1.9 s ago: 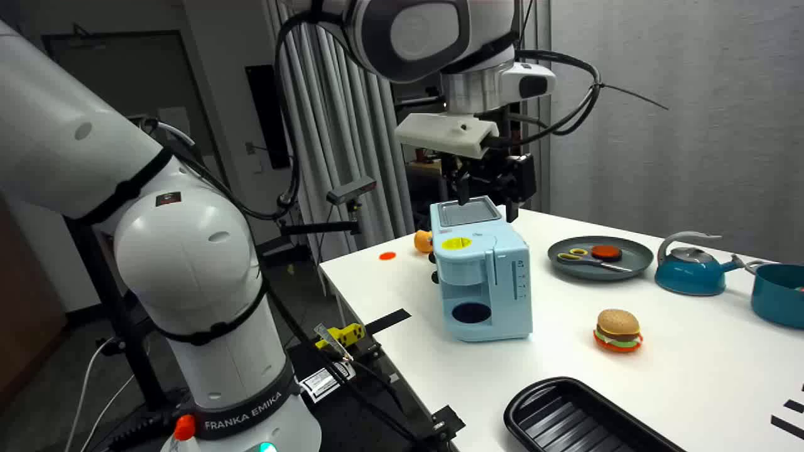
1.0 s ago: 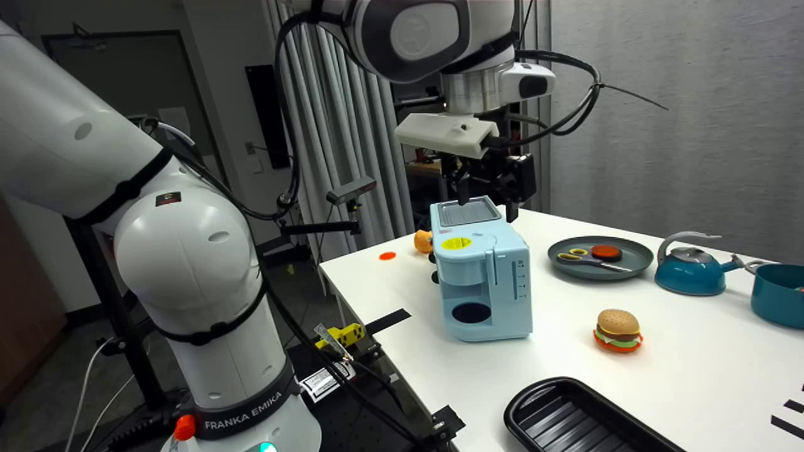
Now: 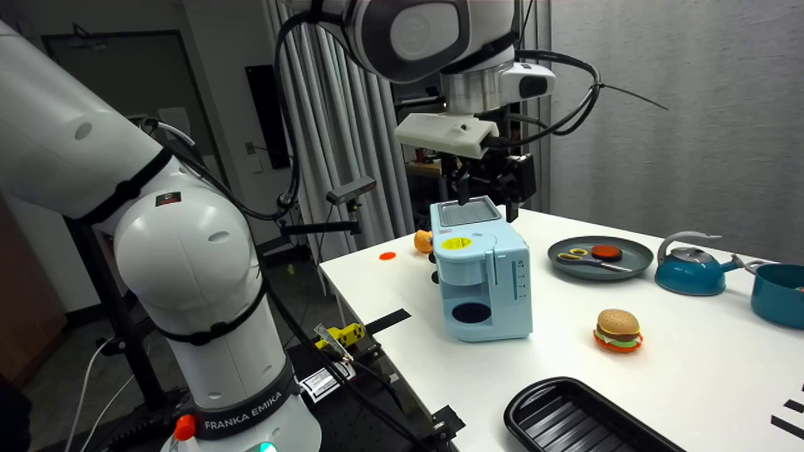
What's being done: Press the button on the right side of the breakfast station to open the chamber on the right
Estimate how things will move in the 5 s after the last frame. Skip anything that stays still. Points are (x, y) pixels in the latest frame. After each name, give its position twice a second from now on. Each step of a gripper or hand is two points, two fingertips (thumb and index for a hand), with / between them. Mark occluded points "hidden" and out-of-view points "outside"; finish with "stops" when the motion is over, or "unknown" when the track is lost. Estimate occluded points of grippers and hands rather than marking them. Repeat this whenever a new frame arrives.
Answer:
white VR controller: hidden hidden hidden hidden (35, 123) (49, 116) (47, 111) (42, 105) (37, 100) (37, 103) (43, 116)
human hand: outside outside (9, 164)/(18, 176) (30, 147)/(47, 158) (50, 129)/(75, 141) (68, 127)/(81, 134) (68, 120)/(82, 124) (66, 113)/(82, 114) (62, 108)/(79, 108) (63, 111)/(80, 112) (66, 124)/(85, 124)
gripper: (510, 218)/(467, 203) (509, 228)/(465, 214) (503, 233)/(461, 225) (498, 228)/(457, 223) (506, 223)/(466, 219) (509, 231)/(469, 226) (507, 229)/(468, 224) (496, 230)/(474, 228) (479, 229)/(478, 229) stops

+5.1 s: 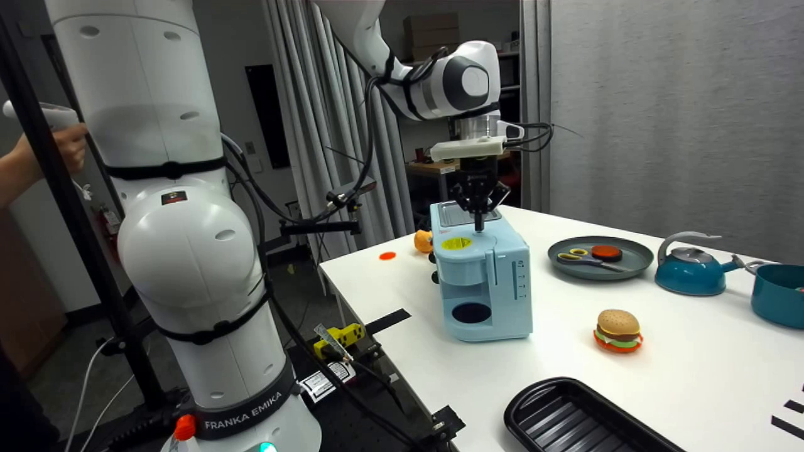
light blue hinged chamber: (462, 270) (462, 270) (462, 270) (456, 276) (450, 280) (443, 281) stops
white VR controller: (45, 121) (60, 140) (57, 136) (57, 165) (46, 175) (11, 161) hidden hidden hidden hidden hidden
human hand: (68, 129)/(87, 128) (79, 149)/(98, 149) (77, 146)/(95, 144) (74, 172)/(95, 174) (60, 183)/(85, 185) (19, 154)/(36, 161) (7, 123)/(18, 132) outside outside outside outside
gripper: (480, 229)/(480, 229) (485, 232)/(485, 232) (485, 232)/(484, 232) (484, 233)/(483, 233) (478, 237)/(478, 237) (471, 238)/(470, 238) (459, 233)/(459, 233) (457, 215)/(457, 215) (457, 202)/(451, 203) (462, 195)/(435, 200) (460, 192)/(424, 201)

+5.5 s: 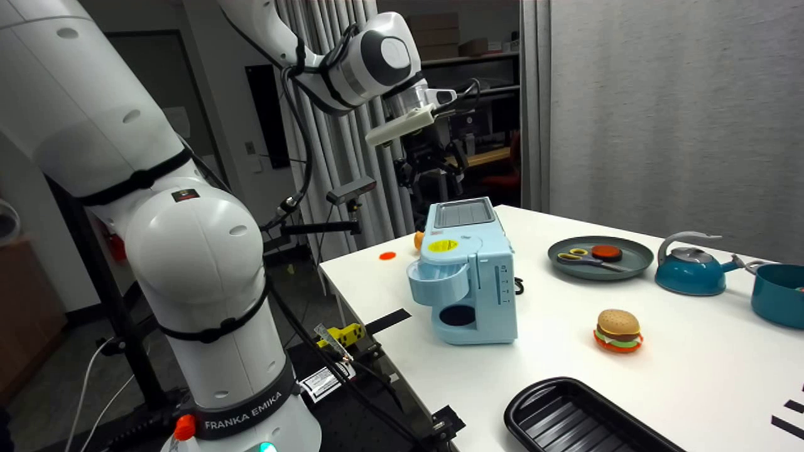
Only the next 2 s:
white VR controller: (5, 222) (4, 250) (4, 279) stops

